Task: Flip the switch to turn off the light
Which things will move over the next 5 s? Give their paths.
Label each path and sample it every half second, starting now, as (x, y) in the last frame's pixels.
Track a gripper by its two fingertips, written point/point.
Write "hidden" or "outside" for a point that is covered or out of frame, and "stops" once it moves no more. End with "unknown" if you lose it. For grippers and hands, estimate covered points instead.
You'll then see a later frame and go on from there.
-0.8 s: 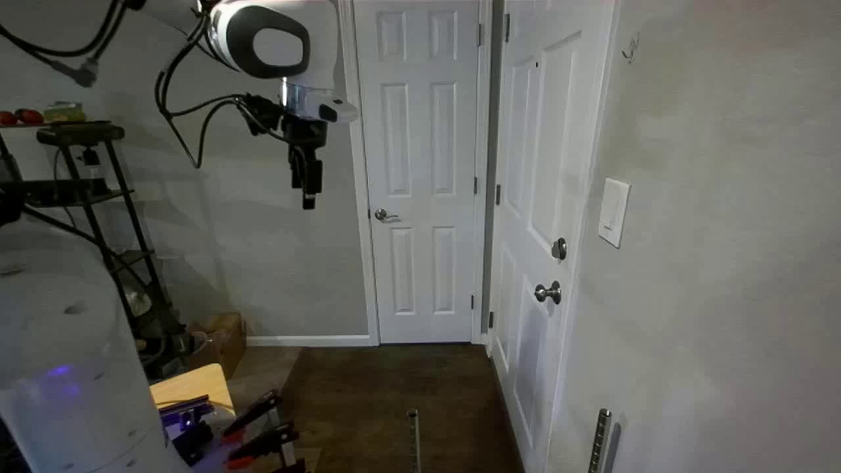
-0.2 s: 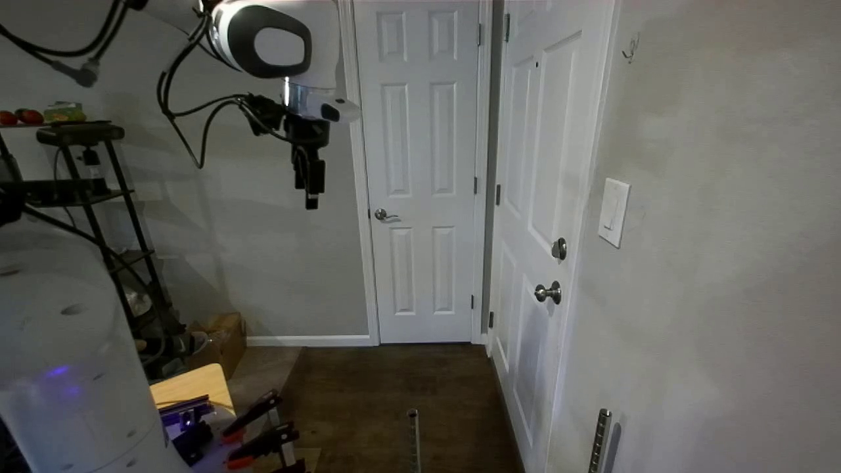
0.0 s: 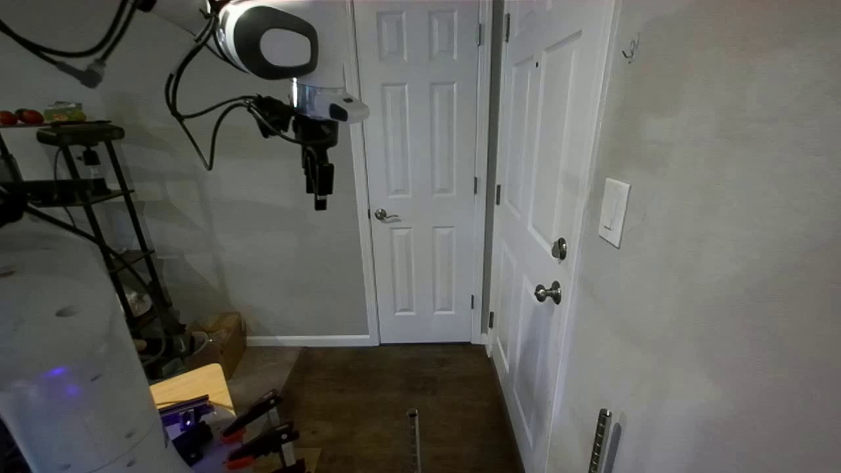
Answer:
gripper: (320, 210)/(312, 194) (383, 213)/(379, 206) (441, 216)/(440, 215) (488, 211)/(487, 211) (534, 202)/(533, 201) (544, 207)/(531, 200) (543, 206)/(533, 201) (575, 200)/(575, 200) (583, 209)/(582, 208) (585, 214)/(584, 213) (589, 225)/(588, 224)

